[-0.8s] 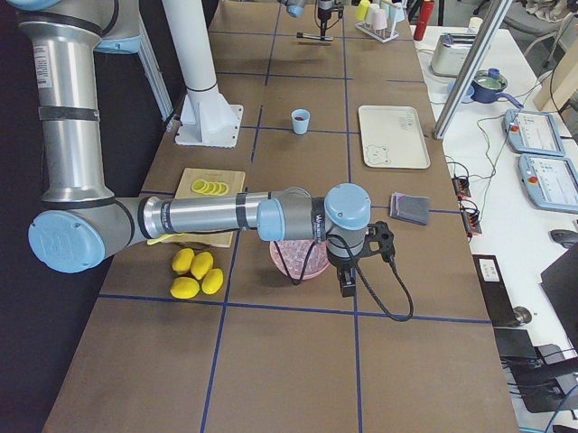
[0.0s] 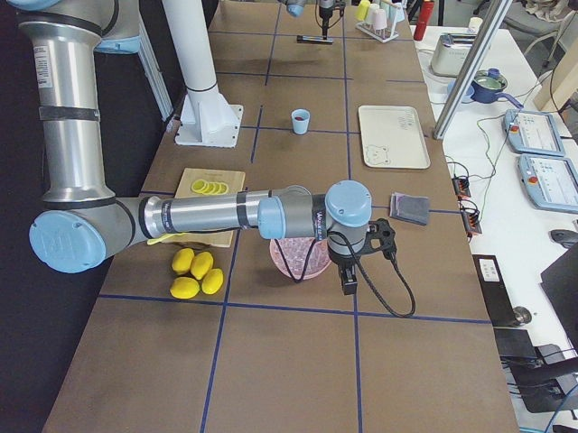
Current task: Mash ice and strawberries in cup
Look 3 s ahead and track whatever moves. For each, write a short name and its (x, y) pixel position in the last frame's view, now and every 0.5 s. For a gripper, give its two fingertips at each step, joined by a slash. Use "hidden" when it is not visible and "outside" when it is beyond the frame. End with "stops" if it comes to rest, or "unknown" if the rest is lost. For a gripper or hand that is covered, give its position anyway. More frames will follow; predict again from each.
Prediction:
robot's left gripper: (326, 31)/(324, 40) (327, 20)/(325, 29) outside/(327, 5) outside stops
robot's right gripper: (339, 255)/(346, 288) (340, 255)/(347, 287) (335, 261)/(341, 293) (329, 267)/(334, 299) (325, 269)/(329, 302) (320, 275)/(322, 308) (320, 275)/(322, 309)

